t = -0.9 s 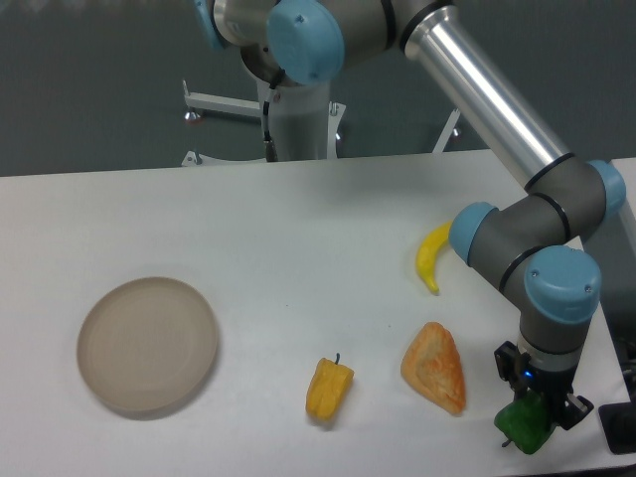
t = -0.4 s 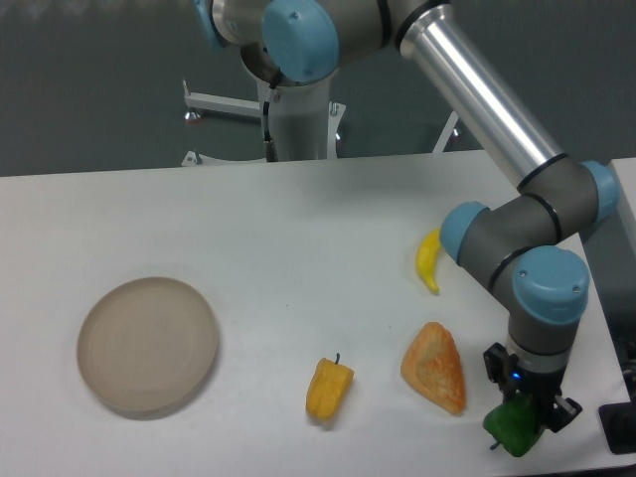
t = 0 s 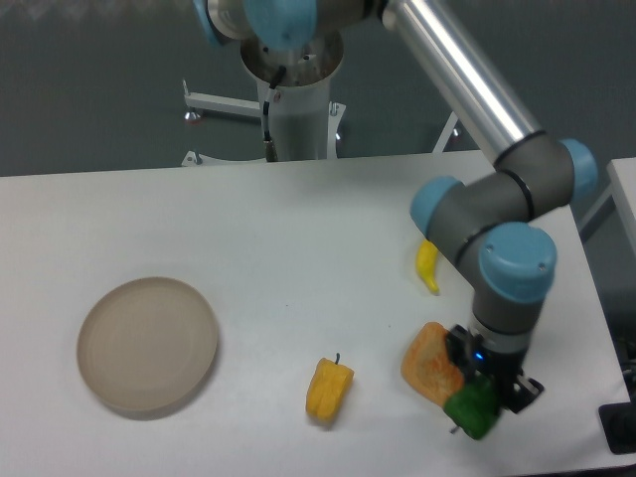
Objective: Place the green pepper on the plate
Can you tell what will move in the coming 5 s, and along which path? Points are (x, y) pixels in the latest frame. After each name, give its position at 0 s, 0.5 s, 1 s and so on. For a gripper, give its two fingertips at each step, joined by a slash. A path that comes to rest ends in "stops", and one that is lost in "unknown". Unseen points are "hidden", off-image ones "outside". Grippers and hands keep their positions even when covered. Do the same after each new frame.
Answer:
green pepper: (474, 407) (387, 348) (279, 314) (213, 324) (163, 330) (144, 331) stops
gripper: (494, 408)/(478, 396) (405, 341)/(389, 330) (295, 305)/(278, 296) (218, 314)/(202, 307) (174, 326)/(159, 318) (156, 326)/(144, 316) (156, 327)/(143, 318) (158, 329)/(141, 316) (168, 331)/(126, 301) (263, 328)/(211, 306) (360, 322)/(307, 302)

